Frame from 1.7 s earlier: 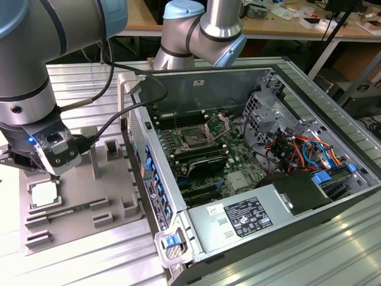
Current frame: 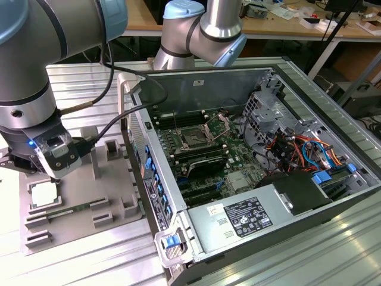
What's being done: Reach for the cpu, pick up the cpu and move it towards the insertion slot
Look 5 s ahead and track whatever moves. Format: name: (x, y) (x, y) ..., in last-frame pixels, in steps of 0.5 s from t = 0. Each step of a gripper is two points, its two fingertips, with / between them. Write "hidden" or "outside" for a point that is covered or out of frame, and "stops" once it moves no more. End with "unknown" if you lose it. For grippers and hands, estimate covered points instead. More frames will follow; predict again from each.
gripper: (55, 176)/(55, 176) (56, 177)/(55, 177) (56, 177)/(55, 177) (54, 178)/(54, 178) (53, 179)/(53, 179) (53, 179)/(52, 179) (52, 180)/(52, 180) (51, 180)/(51, 181) stops

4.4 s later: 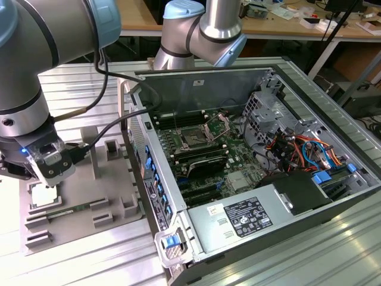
gripper: (51, 182)/(50, 182) (50, 182)/(50, 182) (50, 183)/(49, 183) (49, 183)/(49, 183) (48, 187)/(48, 187) (48, 187)/(48, 187) stops

